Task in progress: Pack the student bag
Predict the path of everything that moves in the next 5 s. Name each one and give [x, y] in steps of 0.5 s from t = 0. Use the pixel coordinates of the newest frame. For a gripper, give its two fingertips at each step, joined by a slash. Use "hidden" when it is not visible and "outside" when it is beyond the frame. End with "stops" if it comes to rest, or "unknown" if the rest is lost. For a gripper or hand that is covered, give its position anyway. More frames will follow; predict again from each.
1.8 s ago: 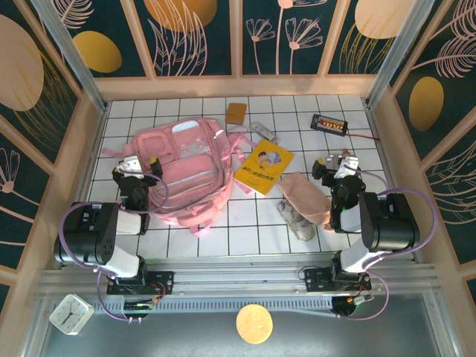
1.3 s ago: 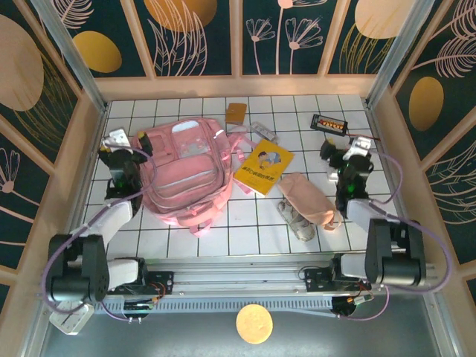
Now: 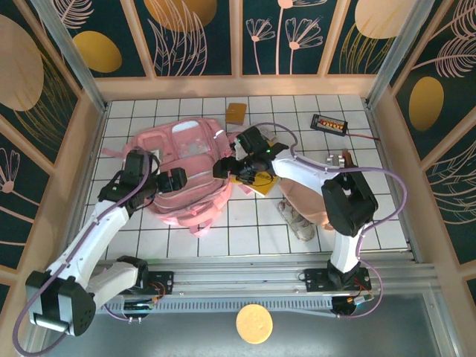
pink backpack: [182, 170] [181, 168] [180, 166] [178, 164] [178, 164] [181, 162] [193, 154] [200, 151] [199, 151] [197, 150] [197, 146]
robot's left gripper: [160, 180]/[182, 176] [164, 189]/[186, 186] [172, 200]/[190, 193] [179, 206]/[191, 197] [188, 204]/[196, 199] [192, 202]/[192, 202] [183, 196]/[183, 196] [190, 188]/[191, 188] [197, 184]/[198, 184] stops
robot's right gripper: [215, 177]/[231, 181] [218, 190]/[232, 194] [225, 182]/[225, 183] [223, 179]/[223, 179] [221, 177]/[222, 178] [222, 175]/[222, 176] [238, 157]/[239, 157] [239, 141]/[252, 148] [226, 176]/[245, 192] [220, 166]/[235, 187] [228, 174]/[230, 175]

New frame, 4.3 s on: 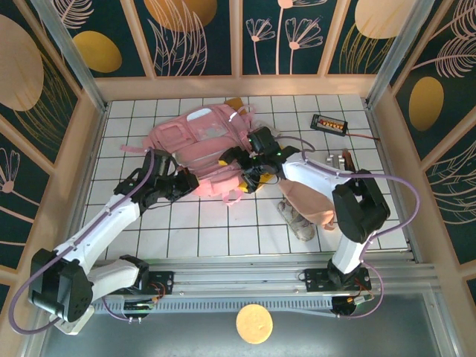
pink backpack: [199, 150] [196, 150] [198, 141] [200, 138] [198, 138] [189, 146] [190, 158] [188, 160] [187, 160] [187, 161] [185, 164]
robot's left gripper: [197, 183]/[198, 183] [197, 184]/[198, 184] [189, 169]/[189, 169] [164, 173]/[165, 173] [157, 178]/[159, 178] [130, 155]/[158, 147] [161, 164]/[187, 162] [201, 139]/[224, 142] [253, 140]/[269, 141] [248, 142]/[263, 145] [248, 154]/[260, 157]
robot's right gripper: [221, 165]/[237, 185] [226, 175]/[230, 181] [235, 143]/[236, 145] [237, 128]/[240, 130] [233, 131]/[235, 132] [224, 150]/[226, 152] [224, 177]/[238, 184] [268, 153]/[281, 164] [274, 162]/[285, 173] stops

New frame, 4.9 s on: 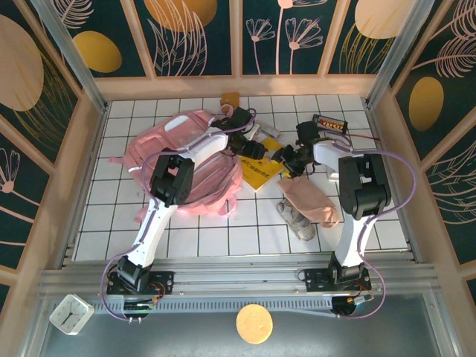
yellow book: [263, 164] [266, 164] [268, 164] [269, 161] [263, 149] [258, 140] [259, 136] [261, 125] [259, 136] [259, 138] [280, 147]
peach pencil pouch: [309, 199] [306, 196] [315, 192] [321, 189] stops
robot's left gripper: [248, 153]/[260, 156] [249, 158]/[259, 159] [254, 158]/[262, 156] [251, 158]/[266, 156] [240, 145]/[256, 140] [246, 144]/[254, 139] [249, 140]/[250, 139] [253, 125]/[253, 124] [251, 136]/[251, 135] [248, 139]/[251, 136] [228, 166]/[244, 173]
robot's right gripper: [274, 163]/[283, 172] [279, 160]/[285, 168] [285, 160]/[288, 163] [285, 156]/[285, 156] [278, 137]/[278, 137] [273, 129]/[273, 129] [276, 129]/[285, 140] [275, 131]/[283, 140] [265, 127]/[268, 135] [269, 133]/[269, 134] [300, 141]/[301, 143]

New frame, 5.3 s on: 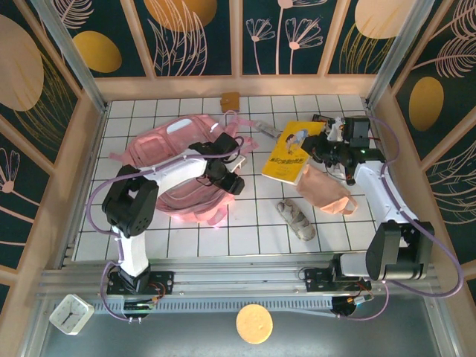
pink backpack: [184, 168] [184, 168] [185, 168] [194, 169] [201, 169] [202, 168] [203, 168] [203, 167] [202, 164] [200, 156] [202, 150]
yellow book: [293, 152] [287, 155] [276, 159] [242, 164] [216, 168] hidden hidden hidden hidden hidden hidden
robot's left gripper: [226, 183]/[238, 190] [228, 183]/[232, 185] [231, 172]/[231, 172] [233, 149]/[233, 149] [236, 143]/[236, 143] [233, 136]/[234, 136] [226, 139]/[241, 142] [152, 171]/[172, 163] [151, 205]/[166, 193] [155, 188]/[166, 178] [162, 167]/[163, 167]
robot's right gripper: [300, 146]/[302, 148] [294, 152]/[296, 153] [288, 154]/[289, 155] [245, 164]/[247, 166] [214, 161]/[215, 163] [211, 154]/[222, 166] [241, 165]/[257, 179] [240, 187]/[259, 200] [243, 184]/[253, 191] [248, 172]/[253, 176] [249, 153]/[265, 162]

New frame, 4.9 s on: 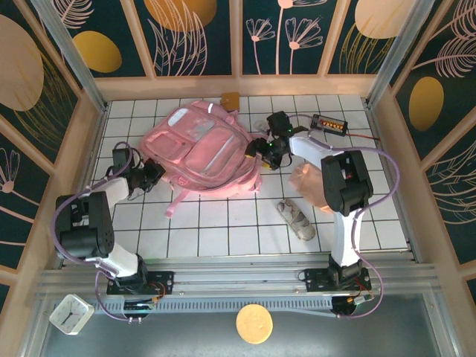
pink backpack: [202, 150] [202, 147] [199, 145] [198, 144] [196, 142] stops
robot's left gripper: [163, 172]/[163, 172] [168, 158]/[169, 157] [170, 146]/[170, 145] [171, 143]/[171, 142] [171, 145]/[171, 145] [181, 140]/[181, 139] [185, 132]/[185, 131] [185, 131]/[185, 130] [187, 127]/[187, 127] [190, 128]/[189, 128] [185, 141]/[185, 140]
robot's right gripper: [248, 156]/[262, 165] [194, 151]/[209, 153] [181, 172]/[195, 172] [179, 165]/[195, 169] [213, 155]/[225, 164] [199, 161]/[211, 167] [190, 154]/[204, 157] [191, 145]/[203, 147] [192, 141]/[200, 143] [198, 143]/[199, 143] [234, 160]/[234, 160]

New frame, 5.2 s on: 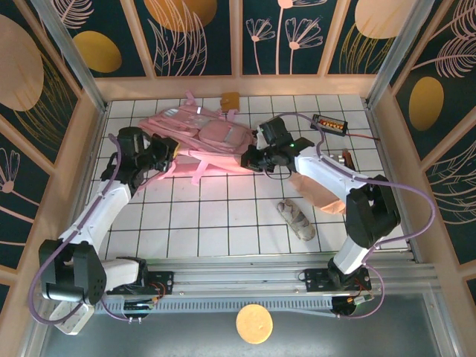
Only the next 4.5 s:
pink backpack: [197, 140] [194, 143] [192, 146] [190, 148] [189, 149] [180, 154] [170, 150] [161, 141] stops
robot's left gripper: [177, 144]/[177, 144] [163, 156]/[163, 155] [160, 177]/[167, 159] [197, 191]/[200, 171] [196, 185]/[196, 184] [167, 187]/[167, 187] [146, 178]/[146, 177] [135, 175]/[157, 163] [170, 152]/[192, 164] [193, 159]/[205, 171]
robot's right gripper: [242, 165]/[243, 165] [247, 174]/[247, 174] [224, 177]/[225, 178] [209, 189]/[209, 189] [213, 192]/[213, 192] [234, 176]/[235, 176] [241, 166]/[241, 167] [229, 163]/[242, 164] [236, 150]/[247, 151] [240, 147]/[251, 147]

